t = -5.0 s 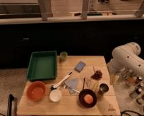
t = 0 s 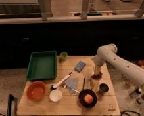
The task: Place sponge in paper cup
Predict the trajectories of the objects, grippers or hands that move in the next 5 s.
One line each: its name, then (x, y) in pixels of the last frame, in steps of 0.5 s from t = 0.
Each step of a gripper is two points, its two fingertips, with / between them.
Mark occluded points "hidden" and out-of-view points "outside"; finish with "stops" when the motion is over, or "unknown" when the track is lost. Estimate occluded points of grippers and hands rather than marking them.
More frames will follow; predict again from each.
robot's right gripper: (96, 74)/(92, 61) (96, 72)/(91, 60) (95, 72)/(90, 59) (93, 71)/(88, 59) (92, 71)/(87, 59) (91, 71)/(86, 59) (89, 71)/(84, 60) (88, 72)/(83, 61) (87, 72)/(82, 62) stops

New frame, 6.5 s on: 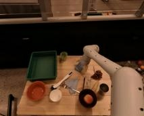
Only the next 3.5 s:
robot's right gripper: (83, 73)/(77, 64) (81, 70)/(79, 67) (80, 69)/(80, 68) (81, 70)/(81, 69) (80, 69)/(80, 68) (82, 68)/(81, 68) (82, 68)/(81, 68) (80, 69)/(79, 68)

